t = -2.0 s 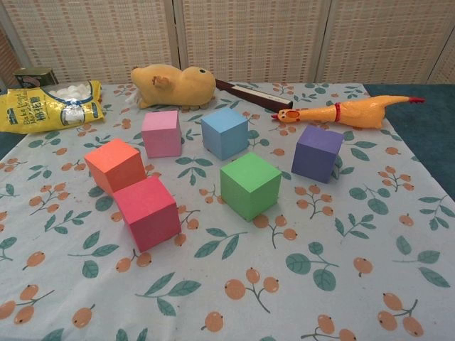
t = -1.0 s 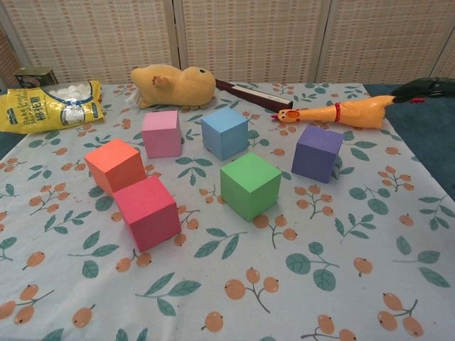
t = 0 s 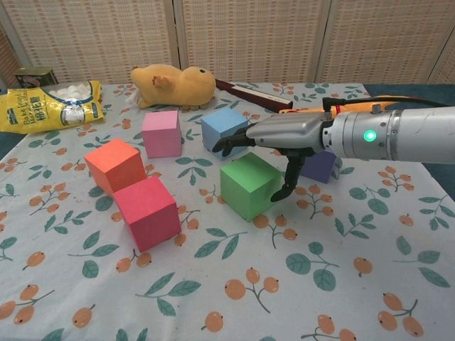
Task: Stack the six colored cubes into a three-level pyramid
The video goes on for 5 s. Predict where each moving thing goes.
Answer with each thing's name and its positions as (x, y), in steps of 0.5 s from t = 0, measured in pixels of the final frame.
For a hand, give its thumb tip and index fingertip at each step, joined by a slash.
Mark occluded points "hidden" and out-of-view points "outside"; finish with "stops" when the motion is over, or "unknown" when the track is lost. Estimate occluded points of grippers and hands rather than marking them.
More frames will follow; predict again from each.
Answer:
green cube: (250, 185) (240, 169) (224, 164) (218, 167) stops
purple cube: (317, 153) (317, 153) (317, 153) (317, 153) (317, 153) (317, 153) (316, 154) (311, 152) (287, 148) (256, 161) (257, 163)
right robot hand: (272, 200)/(213, 151) (248, 184)/(216, 140) (223, 179)/(211, 137) (213, 182)/(205, 130) (240, 153)/(230, 90) (319, 129)/(314, 66) (317, 157)/(314, 109) (303, 158)/(295, 126) (282, 153)/(265, 122) (250, 167)/(233, 136) (249, 170)/(234, 138)

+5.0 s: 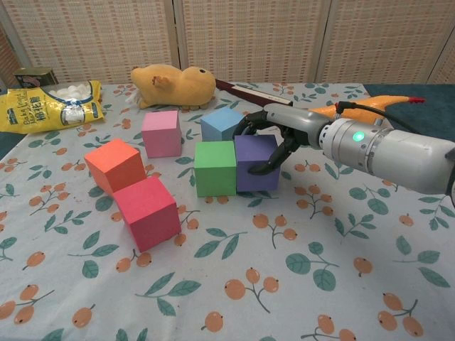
left robot hand: outside outside outside outside outside outside outside outside outside (53, 154)/(96, 122) (85, 162)/(126, 132)
right robot hand: (249, 170)/(234, 138) (249, 170)/(237, 136) (246, 177)/(235, 143) (244, 175)/(233, 140) (241, 177)/(230, 138) (242, 178)/(230, 124) (243, 174)/(231, 120) (277, 132)/(262, 70) (396, 65)/(379, 0) (442, 33)/(425, 0) (444, 5)/(434, 0)

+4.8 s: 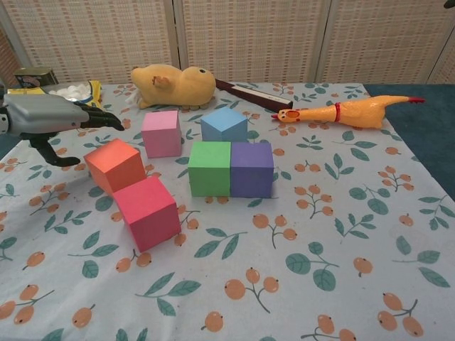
orange cube: (116, 168) (123, 165) (125, 153) (118, 162) (129, 165) (136, 166) (136, 166) (146, 158) (158, 160) (166, 165) (169, 167)
left robot hand: (79, 161)/(123, 129) (95, 165)/(131, 135) (102, 157)/(129, 126) (99, 168)/(118, 138) (109, 172)/(132, 136) (114, 167)/(139, 129) (118, 171)/(146, 139) (131, 162)/(152, 131) (146, 164)/(164, 133) (156, 169)/(173, 137) (159, 172)/(178, 140)

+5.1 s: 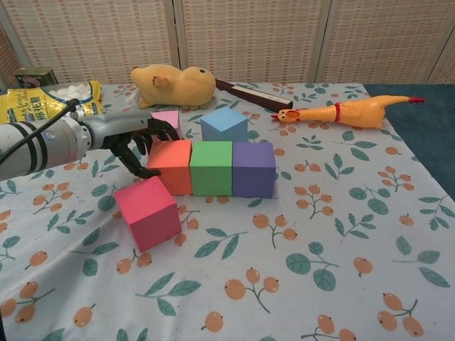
left robot hand: (160, 173)/(178, 141) (162, 173)/(180, 141) (163, 173)/(182, 142) (161, 171)/(180, 141) (161, 171)/(181, 138) (157, 169)/(179, 129) (140, 157)/(164, 112) (119, 125)/(142, 89) (124, 119)/(148, 88) (142, 129)/(165, 97) (152, 136)/(175, 104)

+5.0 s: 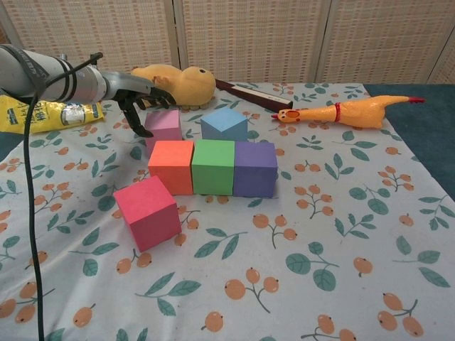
pink cube: (164, 133) (164, 131) (170, 109) (180, 104) (190, 118) (193, 132) (192, 136) stops
left robot hand: (152, 136)/(175, 104) (154, 131)/(169, 109) (158, 109)/(175, 83) (167, 106)/(188, 74) (179, 121)/(201, 87) (183, 136)/(204, 102) (182, 139)/(202, 106) (178, 137)/(198, 104) (177, 137)/(197, 105) (177, 140)/(198, 106) (177, 142)/(203, 101)

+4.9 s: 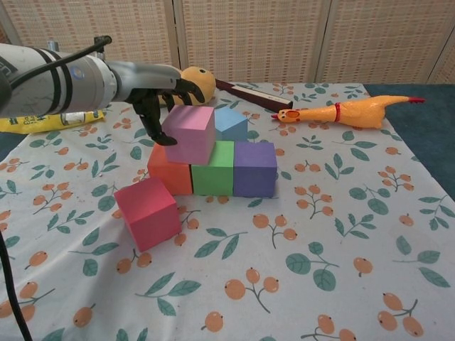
left robot hand: (176, 142)/(203, 101) (179, 140)/(204, 104) (182, 137)/(201, 104) (182, 136)/(199, 104) (182, 137)/(198, 105) (180, 141)/(199, 102) (179, 145)/(201, 97) (164, 115)/(184, 63) (96, 71)/(109, 20) (40, 97)/(57, 50) (9, 112)/(29, 64)
right robot hand: outside outside outside outside outside outside outside outside outside (359, 89)/(323, 34) (298, 102)/(264, 60)

